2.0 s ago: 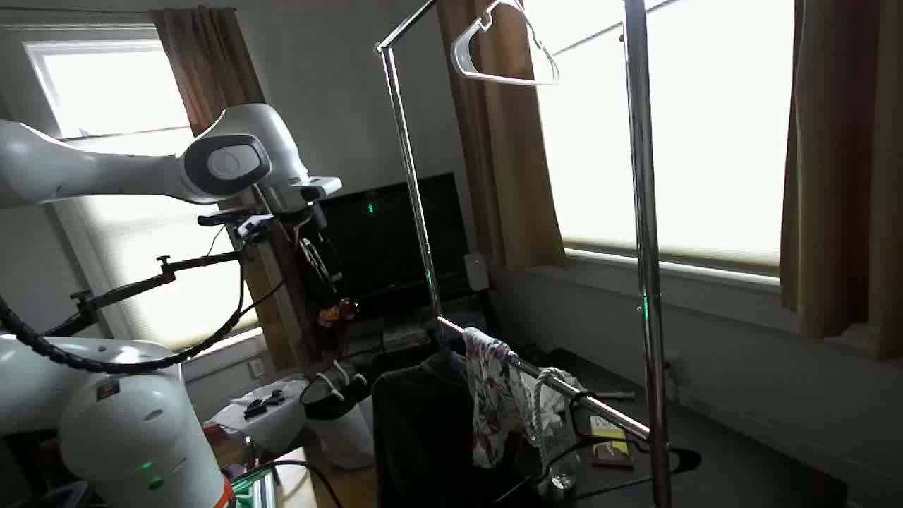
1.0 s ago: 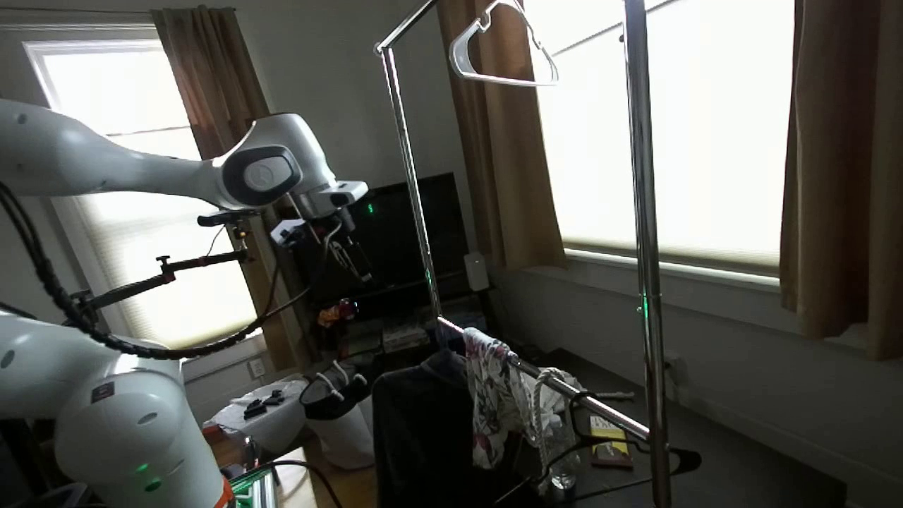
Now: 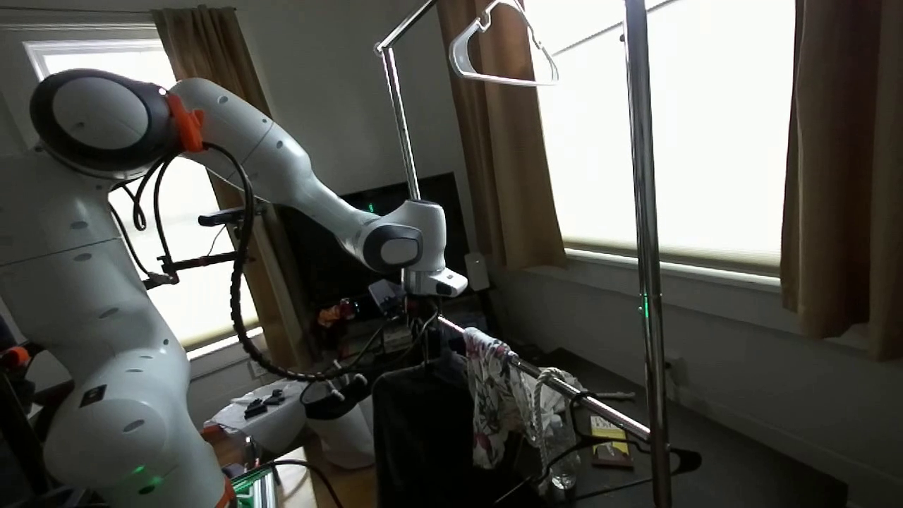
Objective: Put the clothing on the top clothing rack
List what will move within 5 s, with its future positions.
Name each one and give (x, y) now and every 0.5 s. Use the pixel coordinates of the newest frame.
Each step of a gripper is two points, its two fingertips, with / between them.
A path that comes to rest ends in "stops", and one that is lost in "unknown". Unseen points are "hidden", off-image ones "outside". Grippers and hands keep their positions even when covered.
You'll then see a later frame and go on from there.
gripper: (431, 371)/(420, 351) (454, 415)/(439, 391) (451, 447)/(434, 422) (455, 442)/(437, 417) (468, 453)/(446, 430) (494, 453)/(470, 433) (499, 449)/(482, 435) (493, 449)/(490, 447) (475, 446)/(474, 446) (457, 437)/(457, 437) (466, 403)/(466, 403)

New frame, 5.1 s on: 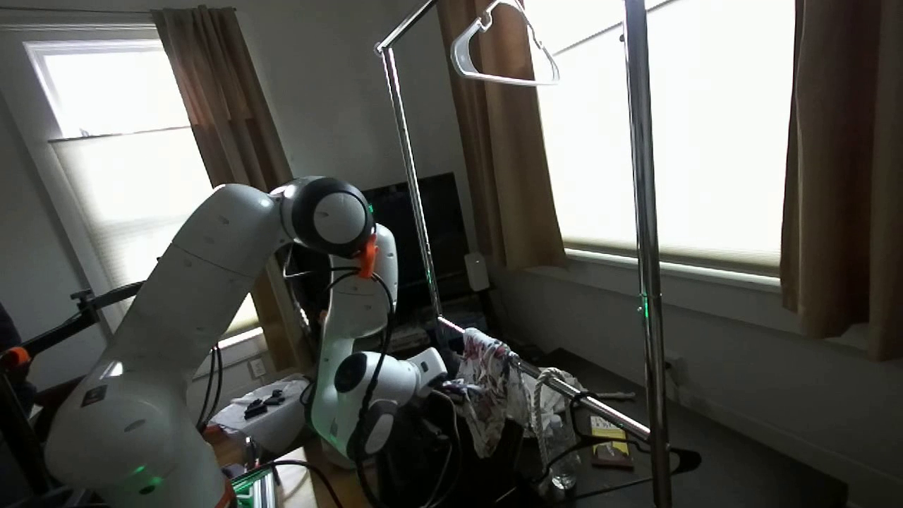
white floral shirt: (488, 391) (486, 358) (484, 325) (485, 299) (492, 294) (462, 277) (464, 269) (450, 283) (429, 305) (409, 312) (384, 303)
gripper: (462, 397)/(461, 397) (452, 357)/(451, 357) (463, 301)/(463, 301) (470, 234)/(470, 234) (457, 226)/(456, 226) (430, 208)/(430, 208) (433, 187)/(432, 188) (415, 207)/(415, 208) (387, 232)/(386, 233) (358, 247)/(357, 247) (344, 240)/(343, 240)

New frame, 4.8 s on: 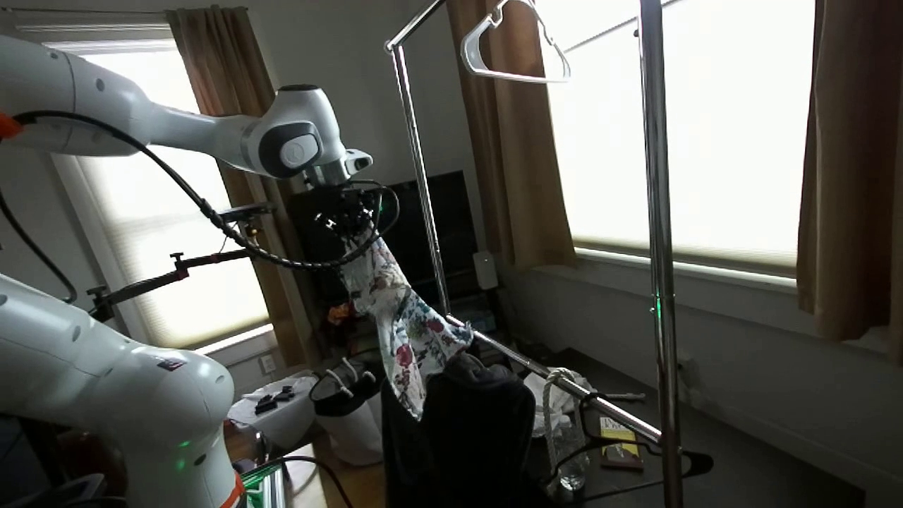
white floral shirt: (397, 316) (366, 283) (342, 252) (362, 231) (367, 196) (378, 173) (389, 151) (392, 127) (391, 111) (404, 109) (430, 92)
gripper: (356, 248)/(355, 248) (319, 214)/(318, 214) (325, 167)/(325, 168) (343, 156)/(343, 156) (346, 115)/(345, 116) (347, 98)/(347, 98) (361, 60)/(361, 60) (368, 48)/(368, 49) (380, 23)/(380, 24) (384, 23)/(384, 23) outside

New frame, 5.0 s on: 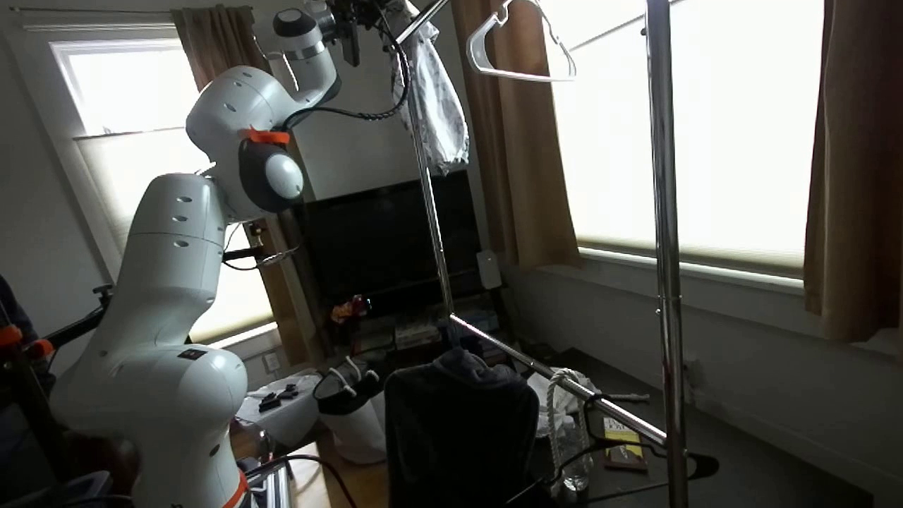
white floral shirt: (430, 92) (424, 84) (446, 81) (441, 80) (432, 76) (436, 75) (440, 73) (437, 72) (435, 70) stops
gripper: outside outside outside outside outside outside outside (352, 16)/(352, 17) (359, 51)/(359, 52) (360, 68)/(359, 69) (362, 95)/(362, 96)

